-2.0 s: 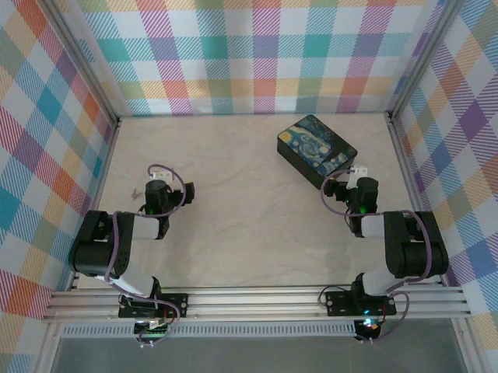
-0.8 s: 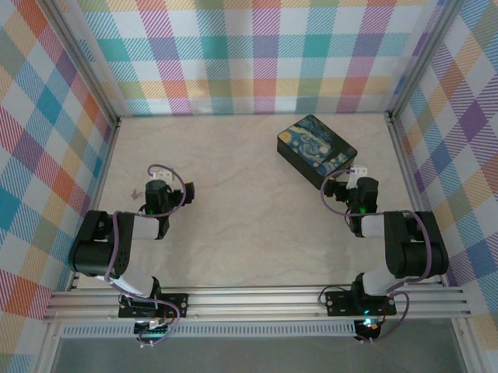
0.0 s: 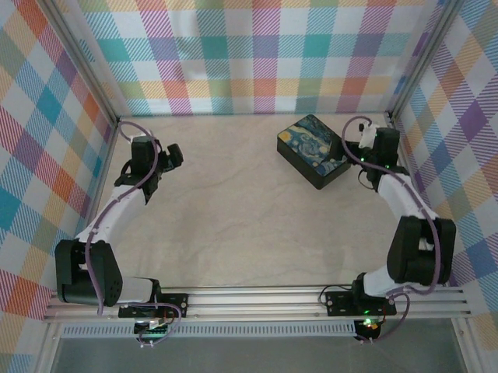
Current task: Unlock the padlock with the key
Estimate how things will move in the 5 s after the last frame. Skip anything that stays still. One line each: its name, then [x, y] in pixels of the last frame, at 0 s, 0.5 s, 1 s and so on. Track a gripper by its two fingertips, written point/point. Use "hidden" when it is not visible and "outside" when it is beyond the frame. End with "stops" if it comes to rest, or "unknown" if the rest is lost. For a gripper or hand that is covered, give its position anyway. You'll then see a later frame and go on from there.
Starry Night tin box: [317, 152] [317, 152] [317, 152] [307, 151] [276, 151] [264, 151] [263, 151] [262, 151] [253, 152] [252, 153] [242, 155]
small metal padlock: hidden hidden hidden hidden hidden hidden hidden [282, 163] [269, 169] [269, 169] [255, 174]
robot's left gripper: [145, 161]/[172, 151] [181, 180]/[208, 174] [190, 174]/[218, 169] [185, 165]/[214, 159] [183, 173]/[211, 166] [208, 177]/[233, 168] [235, 167]/[256, 158] [229, 164]/[244, 158] [200, 163]/[219, 154] [223, 172]/[245, 165] [206, 177]/[222, 168]
robot's right gripper: [335, 145]/[359, 147] [339, 139]/[359, 146] [335, 139]/[354, 145] [323, 149]/[338, 156] [265, 168]/[281, 170] [276, 158]/[295, 160] [280, 170]/[299, 172] [285, 171]/[303, 172] [293, 161]/[312, 164] [290, 150]/[309, 153] [290, 155]/[308, 158]

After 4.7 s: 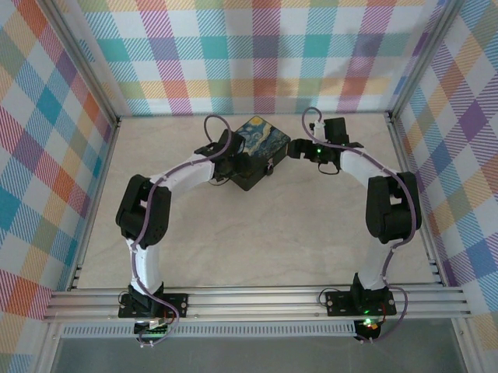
Starry Night tin box: [252, 153] [235, 157] [228, 159] stops
small metal padlock: [269, 169] [245, 178] [236, 181] [236, 181] [236, 181] [236, 181] [236, 181] [236, 181] [236, 181] [236, 181] hidden
robot's left gripper: [225, 173]/[244, 165] [190, 177]/[206, 168] [170, 181]/[191, 168] [123, 202]/[135, 188] [127, 197]/[135, 189] [131, 197]/[137, 190] [130, 197]/[136, 192] [132, 198]/[136, 195] [135, 197]/[136, 196] [168, 178]/[169, 178] [222, 172]/[222, 171]
robot's right gripper: [290, 150]/[308, 153] [288, 153]/[307, 156] [271, 164]/[289, 163] [255, 190]/[271, 187] [252, 193]/[268, 190] [247, 190]/[262, 187] [247, 191]/[262, 187] [247, 191]/[262, 187] [247, 191]/[262, 188] [250, 200]/[265, 199] [280, 205]/[296, 207]

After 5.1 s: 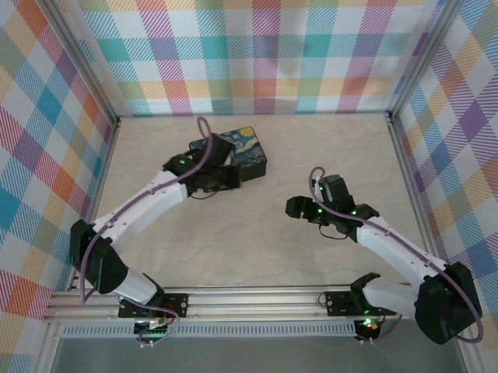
robot's left gripper: [237, 180]/[237, 180] [283, 215]/[283, 215] [285, 220]/[294, 221] [261, 211]/[274, 212] [233, 217]/[246, 215] [232, 213]/[245, 211] [230, 211]/[243, 210] [229, 210]/[242, 209] stops
robot's right gripper: [288, 207]/[305, 211] [304, 209]/[319, 217] [306, 214]/[320, 222] [292, 227]/[302, 231] [286, 218]/[296, 217] [283, 224]/[291, 223] [281, 229]/[289, 228] [284, 226]/[294, 224] [286, 230]/[295, 228] [289, 227]/[293, 227] [289, 227]/[290, 227]

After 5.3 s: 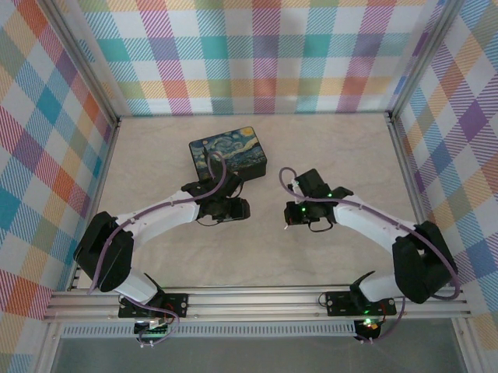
small silver keys on a ring: [287, 225] [279, 208] [275, 199] [276, 203] [275, 207] [272, 208] [271, 208] [272, 207] [272, 205] [269, 202] [267, 198]
robot's left gripper: [232, 215]/[245, 213] [252, 211]/[265, 200] [261, 208]/[269, 192] [259, 203]/[265, 189] [247, 190]/[258, 181] [258, 191]/[267, 187] [268, 195]/[273, 194] [269, 195]/[273, 194] [270, 195]/[271, 195] [263, 189]/[263, 189] [261, 188]/[261, 188]
robot's right gripper: [287, 217]/[288, 217] [278, 209]/[279, 209] [272, 193]/[272, 193] [271, 193]/[272, 193] [273, 211]/[273, 211] [273, 211]/[273, 211] [271, 207]/[271, 207] [271, 203]/[272, 203] [270, 202]/[271, 202] [272, 195]/[278, 192] [272, 198]/[278, 193]

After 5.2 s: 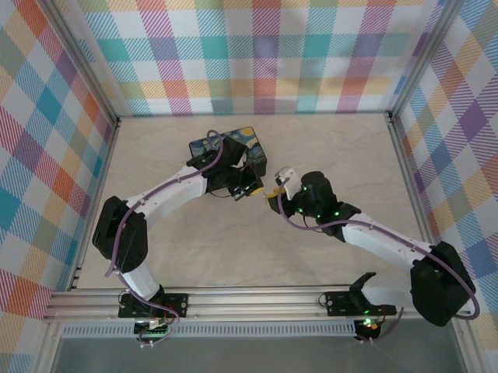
robot's left gripper: [261, 188]/[261, 188] [261, 188]/[261, 188] [261, 187]/[261, 187] [261, 186]/[261, 186] [247, 189]/[255, 184] [257, 185]/[263, 184] [263, 189]/[267, 189] [262, 190]/[266, 190] [264, 190]/[267, 190] [266, 189]/[267, 189] [266, 185]/[266, 185]

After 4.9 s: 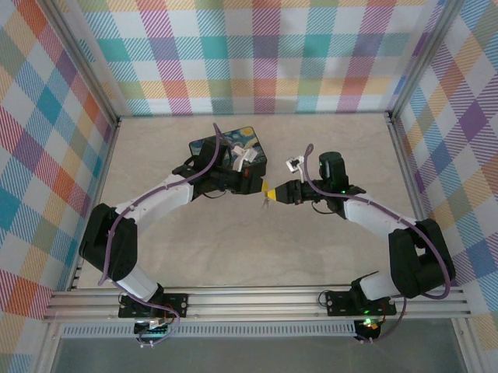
small silver keys on a ring: [265, 199] [270, 186] [270, 187] [269, 187] [268, 187] [268, 188] [270, 190] [274, 194] stops
robot's left gripper: [266, 187]/[266, 187] [268, 176]/[268, 176] [268, 176]/[268, 176] [268, 177]/[268, 177] [268, 174]/[268, 174] [263, 175]/[268, 173] [245, 175]/[255, 171] [226, 188]/[245, 183] [228, 189]/[243, 184] [230, 186]/[244, 182] [234, 182]/[242, 180]
robot's right gripper: [269, 194]/[271, 193] [273, 189]/[277, 191] [272, 182]/[275, 184] [268, 183]/[270, 184] [269, 181]/[269, 181] [271, 181]/[271, 181] [272, 188]/[272, 188] [277, 189]/[277, 190] [279, 193]/[279, 194] stops

